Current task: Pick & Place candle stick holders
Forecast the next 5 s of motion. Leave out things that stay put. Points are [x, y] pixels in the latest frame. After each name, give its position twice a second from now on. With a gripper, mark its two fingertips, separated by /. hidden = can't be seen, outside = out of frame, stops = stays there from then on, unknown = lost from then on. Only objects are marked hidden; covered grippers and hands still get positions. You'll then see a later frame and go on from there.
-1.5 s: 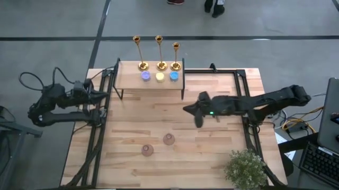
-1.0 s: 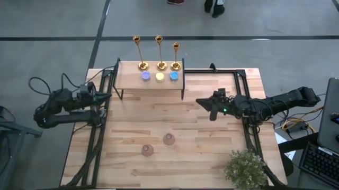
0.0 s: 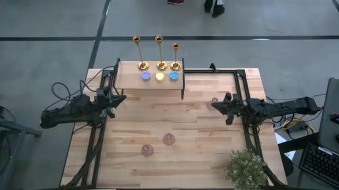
robot's left gripper: [127, 97]/[127, 97] [132, 103]/[132, 103] stops
robot's right gripper: [211, 105]/[211, 105] [216, 104]/[216, 104] [214, 108]/[217, 105] [213, 106]/[214, 103] [213, 104]/[214, 102] [211, 106]/[212, 105] [200, 101]/[200, 101] [181, 98]/[181, 98] [177, 92]/[177, 92] [177, 85]/[177, 84] [177, 83]/[177, 82]

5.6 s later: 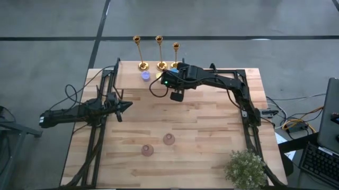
robot's right gripper: [176, 83]/[176, 82] [175, 85]/[176, 81] [174, 84]/[175, 79] [173, 79]/[174, 76] [172, 75]/[174, 72] [173, 80]/[174, 78] [179, 86]/[179, 86] [179, 82]/[179, 82] [179, 79]/[179, 79] [173, 88]/[173, 88] [178, 93]/[178, 93]

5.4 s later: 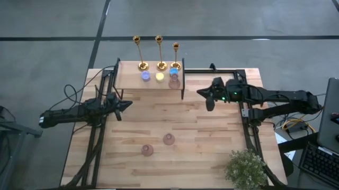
robot's left gripper: [132, 103]/[132, 103] [128, 94]/[128, 94] [130, 94]/[130, 94] [145, 99]/[146, 101] [164, 106]/[165, 109] [169, 120]/[169, 124] [169, 134]/[168, 138] [169, 136]/[168, 141] [169, 137]/[168, 140] [169, 137]/[169, 137] [170, 135]/[170, 136]
robot's right gripper: [196, 91]/[196, 91] [204, 98]/[204, 98] [208, 102]/[208, 101] [208, 104]/[208, 104] [208, 106]/[208, 106] [208, 115]/[208, 115] stops

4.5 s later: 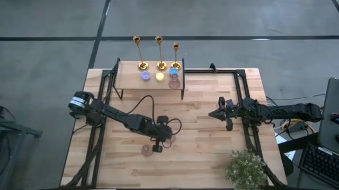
robot's left gripper: [169, 137]/[169, 137] [170, 135]/[170, 136] [167, 134]/[166, 138] [166, 133]/[165, 134] [164, 129]/[164, 130] [165, 127]/[165, 127] [167, 125]/[167, 127] [171, 127]/[170, 132] [172, 136]/[171, 141] [173, 135]/[172, 140] [172, 136]/[172, 137]

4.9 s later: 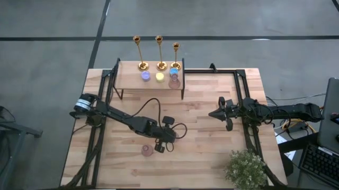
pink glass candlestick holder: [173, 137] [174, 138] [175, 140] [179, 141] [181, 139] [180, 139] [180, 139] [179, 138] [175, 131] [164, 106] [160, 92]
robot's left gripper: [172, 137]/[172, 138] [171, 134]/[171, 135] [172, 133]/[172, 133] [170, 134]/[170, 134] [175, 138]/[175, 143] [177, 133]/[178, 141] [181, 134]/[182, 142] [183, 136]/[184, 141] [180, 132]/[181, 136] [168, 100]/[171, 104] [158, 80]/[161, 83]

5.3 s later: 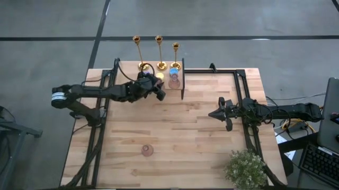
pink glass candlestick holder: [147, 150] [147, 150] [147, 150] [147, 150] [147, 150] [147, 150] [147, 150] [147, 150] [147, 150] [148, 148] [151, 144]
robot's left gripper: [159, 79]/[163, 82] [160, 76]/[163, 79] [159, 74]/[162, 77] [158, 74]/[163, 77] [157, 72]/[163, 77] [157, 70]/[164, 76] [146, 99]/[149, 108] [133, 130]/[133, 139] [139, 144]/[140, 153] [145, 145]/[147, 153] [148, 141]/[150, 148]

